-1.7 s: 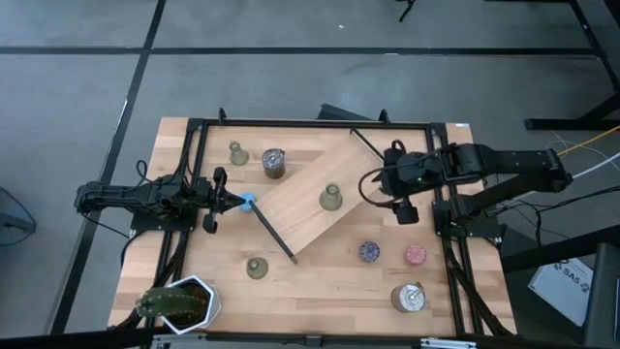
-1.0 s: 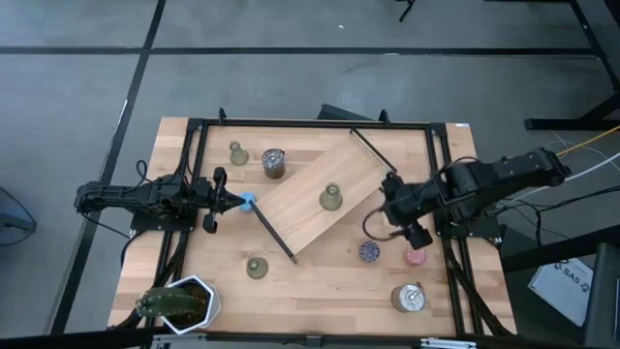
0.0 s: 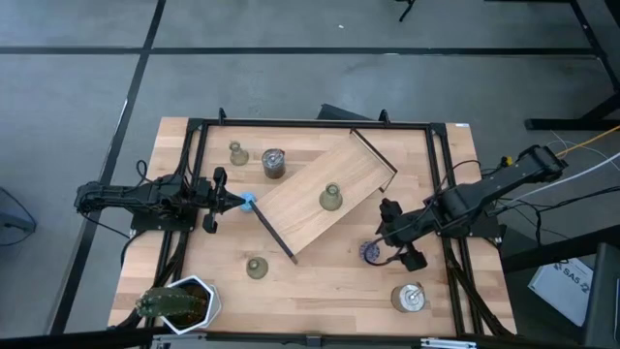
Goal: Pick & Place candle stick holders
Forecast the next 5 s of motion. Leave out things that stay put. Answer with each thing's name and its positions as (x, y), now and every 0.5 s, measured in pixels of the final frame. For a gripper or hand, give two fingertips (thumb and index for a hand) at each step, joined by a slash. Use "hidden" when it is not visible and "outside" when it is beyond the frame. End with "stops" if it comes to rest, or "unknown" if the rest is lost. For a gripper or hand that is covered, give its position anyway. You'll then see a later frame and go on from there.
robot's right gripper: (387, 260)/(377, 235) (385, 262)/(375, 237) (381, 264)/(372, 240) (376, 264)/(368, 241) (375, 265)/(367, 241) (375, 265)/(367, 240) (374, 265)/(366, 240) stops

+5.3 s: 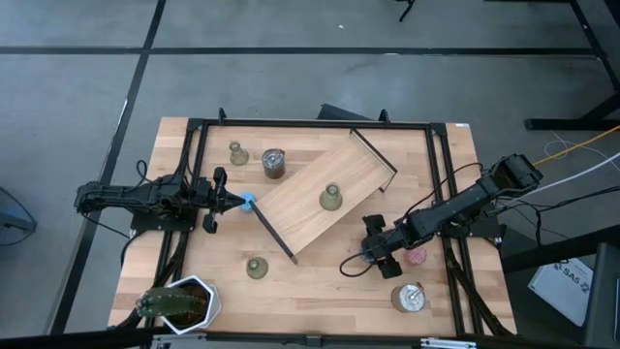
blue patterned candle holder: (371, 253) (374, 252) (377, 251) (379, 250) (379, 250) (380, 249) (384, 241) (384, 220) (375, 193) (365, 174) (362, 165)
robot's right gripper: (370, 262)/(365, 244) (374, 261)/(368, 241) (377, 259)/(371, 240) (379, 259)/(373, 239) (379, 258)/(373, 239) (379, 258)/(373, 239) (385, 252)/(379, 232) (385, 233)/(381, 212) (375, 200)/(376, 180) (359, 182)/(362, 164) (358, 169)/(365, 153)

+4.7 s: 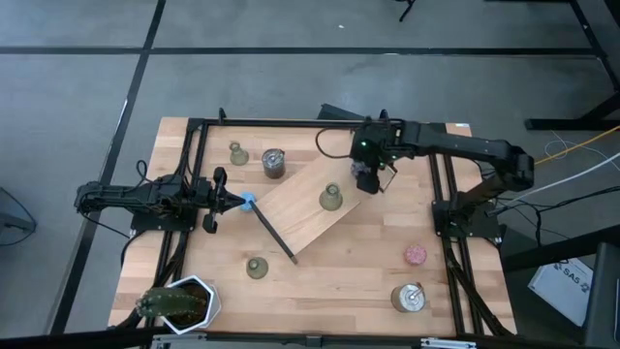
robot's right gripper: (357, 178)/(362, 160) (358, 168)/(366, 152) (357, 167)/(365, 151) (357, 168)/(366, 151) (357, 169)/(365, 151) (355, 166)/(364, 146) (367, 165)/(374, 144) (388, 188)/(392, 166) (397, 206)/(395, 182) (407, 225)/(398, 202) (413, 241)/(401, 218)

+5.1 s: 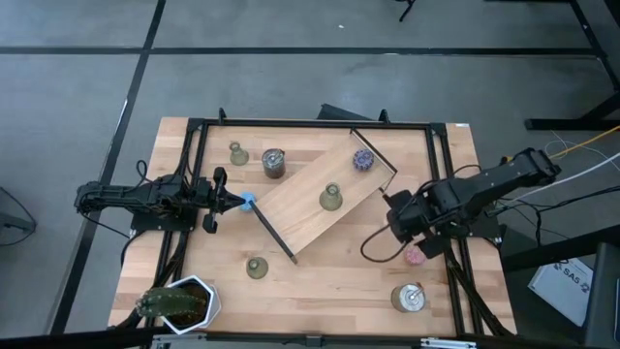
robot's right gripper: (415, 244)/(401, 222) (410, 248)/(397, 227) (410, 254)/(399, 232) (418, 253)/(409, 230) (419, 257)/(413, 234) (421, 260)/(414, 237) (421, 268)/(413, 243) (418, 271)/(409, 245) (419, 268)/(411, 243) stops

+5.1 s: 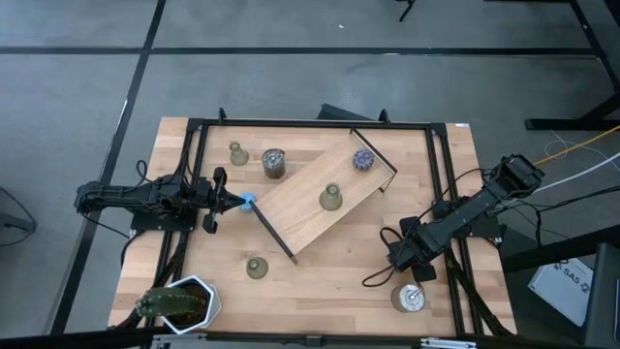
pink patterned candle holder: hidden hidden hidden hidden hidden hidden (397, 206) (382, 181) (375, 174) stops
human hand: outside outside outside outside outside outside outside (17, 101)/(26, 96) (36, 191)/(47, 183) outside outside
robot's right gripper: (415, 264)/(410, 242) (419, 262)/(415, 241) (417, 263)/(413, 243) (415, 263)/(411, 244) (411, 255)/(408, 236) (407, 247)/(406, 227) (398, 222)/(400, 202) (380, 195)/(388, 179) (370, 189)/(379, 173) stops

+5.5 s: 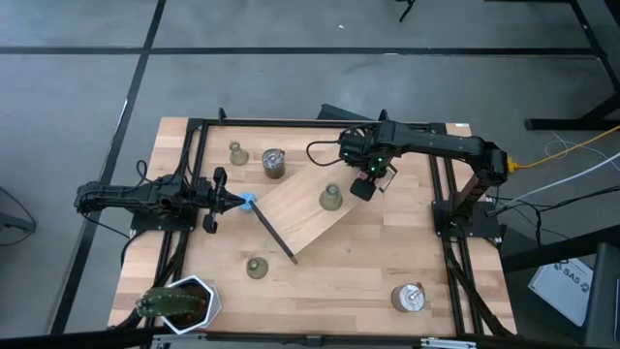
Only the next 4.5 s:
robot's right gripper: (364, 189)/(374, 173) (364, 190)/(374, 173) (363, 189)/(373, 172) (364, 189)/(374, 172) (368, 187)/(377, 170) (364, 190)/(369, 177) (359, 186)/(361, 180) (359, 186)/(361, 182) (356, 188)/(357, 186) (356, 188)/(356, 188)

